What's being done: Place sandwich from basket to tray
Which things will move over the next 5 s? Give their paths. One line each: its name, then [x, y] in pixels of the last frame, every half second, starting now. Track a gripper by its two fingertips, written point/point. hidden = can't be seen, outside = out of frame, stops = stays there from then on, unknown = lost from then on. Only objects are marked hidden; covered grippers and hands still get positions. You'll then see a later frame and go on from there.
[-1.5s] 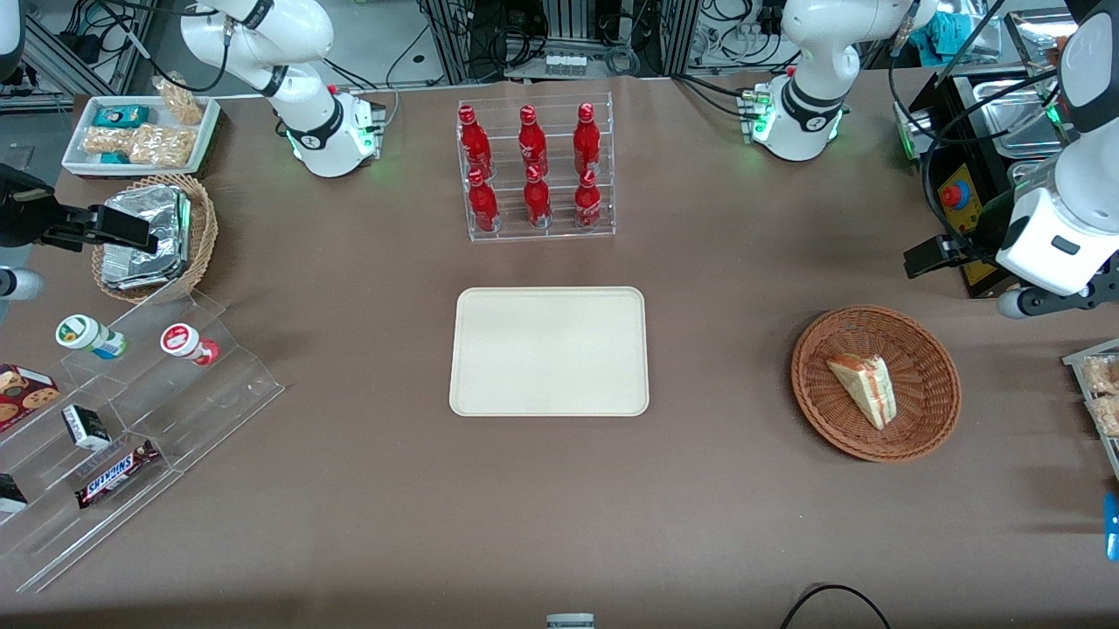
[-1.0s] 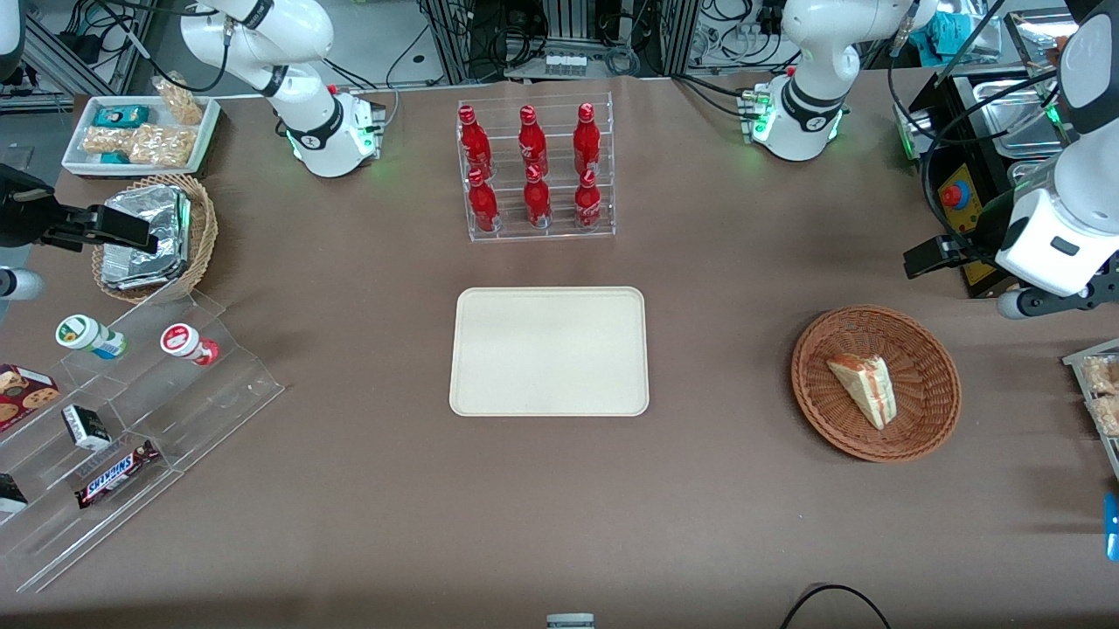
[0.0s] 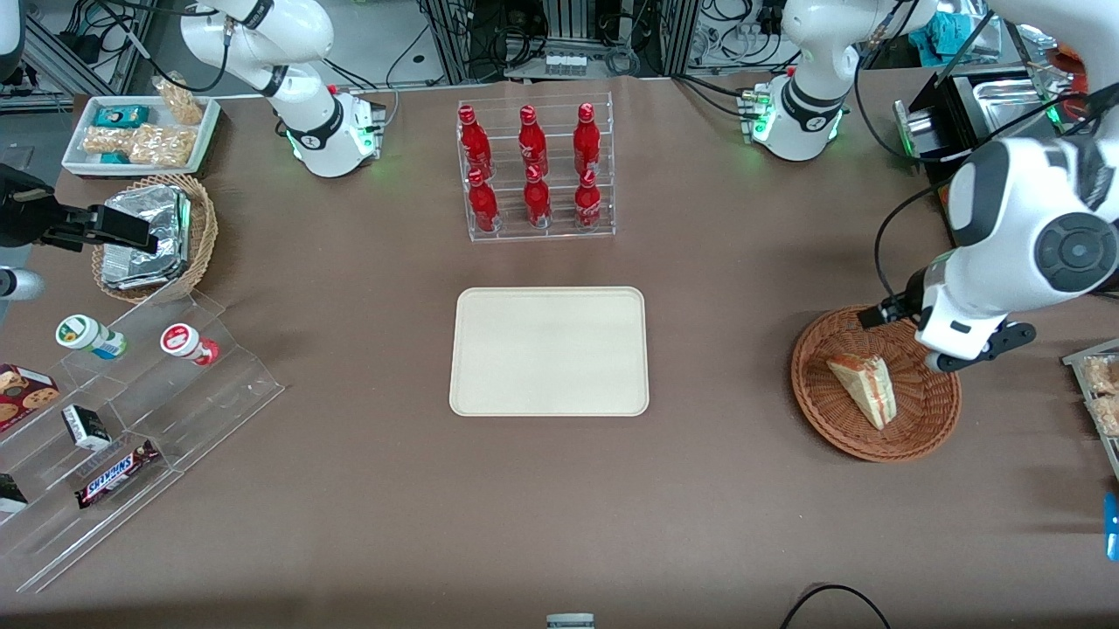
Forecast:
wedge sandwich: [865, 388] [865, 388] [865, 388] [865, 388] [865, 388] [855, 382] [794, 348] [702, 329] [636, 325] [596, 325] [559, 325]
gripper: [868, 315]/[921, 294] [856, 348]/[899, 324] [852, 371]/[892, 346] [844, 381]/[883, 358] [852, 381]/[880, 363] [862, 373]/[870, 367] [824, 326]/[831, 323] [701, 301]/[709, 299] [613, 309]/[621, 308] [562, 307]/[573, 306] [547, 308]/[576, 305]

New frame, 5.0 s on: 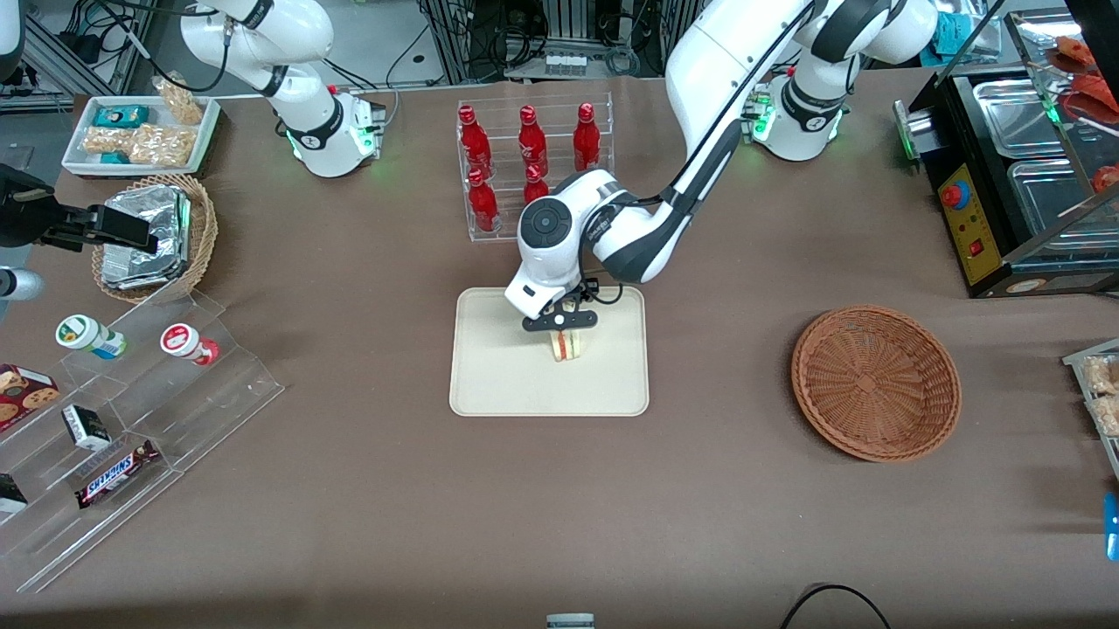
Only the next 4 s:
gripper: [548, 307]/[575, 305] [539, 322]/[587, 314] [641, 319]/[696, 305] [842, 265]/[904, 255] [902, 239]/[967, 226] [903, 238]/[968, 225] [906, 231]/[973, 217] [921, 225]/[987, 208] [920, 235]/[986, 219]

